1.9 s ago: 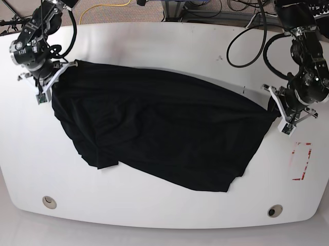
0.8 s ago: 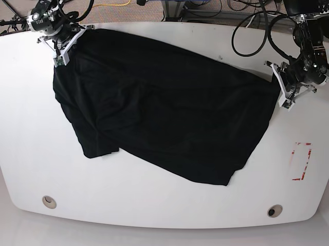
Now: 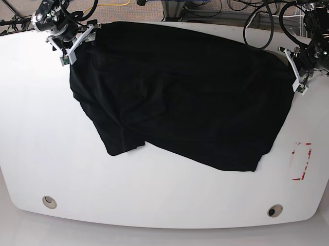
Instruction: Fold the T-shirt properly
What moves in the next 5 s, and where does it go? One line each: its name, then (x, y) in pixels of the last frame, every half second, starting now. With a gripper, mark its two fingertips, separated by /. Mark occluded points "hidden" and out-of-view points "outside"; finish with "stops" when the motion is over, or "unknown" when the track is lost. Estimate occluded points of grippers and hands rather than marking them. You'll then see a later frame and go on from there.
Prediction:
black T-shirt: (180, 91) (179, 97) (178, 96) (179, 96) (180, 96) (182, 97) (183, 97) (184, 97) (182, 96) stops
robot's left gripper: (291, 72)/(291, 71) (291, 71)/(285, 68) (296, 74)/(281, 66) (297, 80)/(279, 70) (311, 93)/(291, 83) (318, 98)/(298, 90) (310, 94)/(289, 85) outside/(308, 115) (301, 148)/(280, 147) (281, 151)/(263, 155) (273, 150)/(255, 152)
robot's right gripper: (96, 47)/(76, 51) (78, 74)/(56, 74) (80, 62)/(58, 63) (75, 88)/(53, 86) (85, 97)/(65, 95) (86, 100)/(68, 97) (97, 99)/(89, 99) (93, 98)/(91, 98) (84, 98)/(82, 98) stops

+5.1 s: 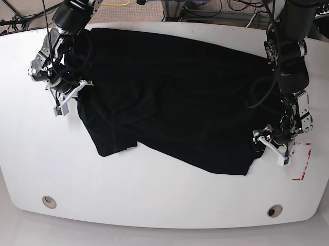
black T-shirt: (181, 96) (181, 96) (180, 96) (174, 91) (171, 103) (166, 144) (160, 192) (161, 214) (160, 197) (158, 160) (163, 130)
robot's left gripper: (270, 151)/(252, 153) (257, 153)/(239, 155) (242, 151)/(242, 151) (249, 143)/(248, 143) (268, 158)/(268, 158) (286, 195)/(286, 195) outside outside outside (295, 215)/(294, 214) (292, 148)/(291, 148)
robot's right gripper: (83, 99)/(82, 99) (83, 99)/(82, 99) (83, 99)/(82, 99) (74, 99)/(72, 100) (57, 117)/(56, 117) (43, 165)/(41, 165) (24, 230)/(22, 231) outside outside (15, 170)/(13, 170) (43, 107)/(41, 107)

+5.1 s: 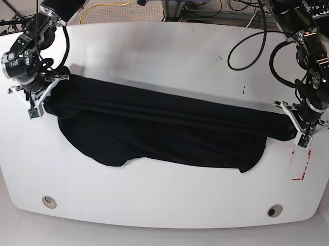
black T-shirt: (166, 126) (171, 106) (172, 94) (172, 94) (173, 93) stops
robot's left gripper: (291, 138)/(291, 138) (296, 96)/(296, 96) (295, 78)/(295, 78) (304, 84)/(283, 73) (304, 91)/(284, 81) (313, 115)/(291, 108) (317, 123)/(295, 117) (314, 129)/(293, 126) (302, 135)/(282, 131) (271, 144)/(251, 139) (274, 138)/(255, 137)
robot's right gripper: (48, 98)/(46, 99) (63, 67)/(62, 67) (72, 52)/(63, 53) (77, 61)/(51, 62) (66, 88)/(39, 90) (72, 94)/(47, 96) (79, 110)/(53, 113) (86, 115)/(63, 114) (94, 117)/(72, 118) (89, 116)/(80, 116) (89, 115)/(83, 115)

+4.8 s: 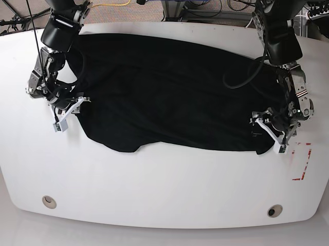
robot's left gripper: (272, 140)/(253, 138) (283, 133)/(264, 133) (299, 134)/(280, 133) (289, 134)/(271, 133) (286, 136)/(268, 137) (276, 138)/(260, 137) (268, 138)/(257, 137) (264, 137)/(260, 137) (263, 135)/(262, 135) stops
robot's right gripper: (89, 116)/(83, 116) (89, 115)/(83, 115) (89, 115)/(83, 115) (90, 114)/(84, 114) (90, 114)/(84, 113) (91, 114)/(85, 114) (90, 114)/(84, 114) (88, 114)/(86, 114) (89, 115)/(84, 115) (90, 121)/(77, 120) (84, 123)/(82, 123)

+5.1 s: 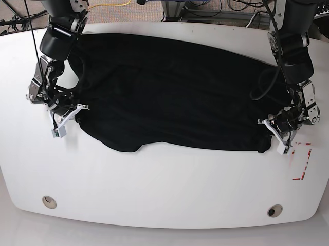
black T-shirt: (175, 92) (173, 89) (167, 98) (170, 160) (170, 196) (170, 215) (157, 200) (158, 158) (161, 128) (171, 112) (173, 140)
robot's left gripper: (262, 134)/(262, 134) (263, 135)/(263, 135) (255, 145)/(255, 145) (276, 196)/(275, 196) outside outside outside (275, 190)/(274, 190) (273, 118)/(272, 118) (286, 109)/(285, 109) (293, 180)/(292, 179)
robot's right gripper: (84, 122)/(83, 122) (75, 120)/(75, 120) (66, 141)/(65, 141) (42, 179)/(41, 179) outside outside outside (22, 155)/(21, 155) (46, 99)/(46, 99) (51, 90)/(51, 90) (37, 140)/(36, 141)

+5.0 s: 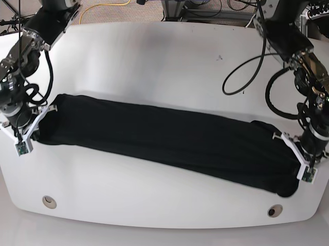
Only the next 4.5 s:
black T-shirt: (173, 140) (157, 190) (164, 213) (162, 198) (154, 157) (159, 122) (160, 115) (161, 112) (161, 110) (161, 110)
robot's left gripper: (293, 180)/(292, 179) outside outside outside (266, 186)/(265, 185) (271, 121)/(270, 121) (273, 104)/(273, 104) (271, 100)/(271, 100) (281, 103)/(265, 95) (292, 121)/(269, 112)
robot's right gripper: (37, 140)/(36, 141) (18, 208)/(17, 208) outside outside (34, 139)/(34, 139) (54, 100)/(54, 100) (61, 76)/(60, 77) (67, 61)/(67, 62) (73, 55)/(52, 60) (68, 62)/(49, 64)

